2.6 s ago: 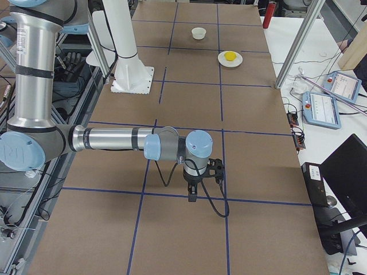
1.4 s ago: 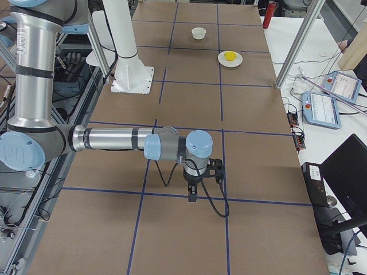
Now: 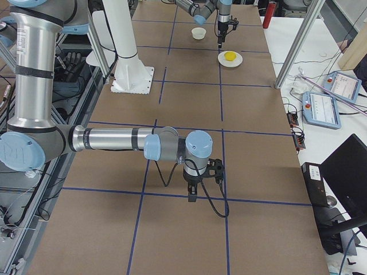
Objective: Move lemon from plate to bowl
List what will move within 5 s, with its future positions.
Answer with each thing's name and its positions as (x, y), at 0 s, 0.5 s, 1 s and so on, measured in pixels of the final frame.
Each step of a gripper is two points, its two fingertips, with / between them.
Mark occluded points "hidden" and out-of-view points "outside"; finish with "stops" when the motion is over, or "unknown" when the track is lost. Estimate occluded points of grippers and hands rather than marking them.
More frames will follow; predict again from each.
yellow lemon: (230, 56) (230, 56) (230, 56) (227, 52) (221, 44) (215, 35) (199, 26) (198, 26) (198, 29) (198, 33) (198, 33)
right gripper: (220, 48)/(220, 44) (223, 53)/(223, 48) (226, 57)/(226, 53) (225, 55)/(225, 51) (219, 47)/(219, 43) (212, 39)/(212, 35) (197, 30)/(197, 26) (196, 30)/(196, 26) (196, 30)/(196, 26) (196, 30)/(196, 25) outside

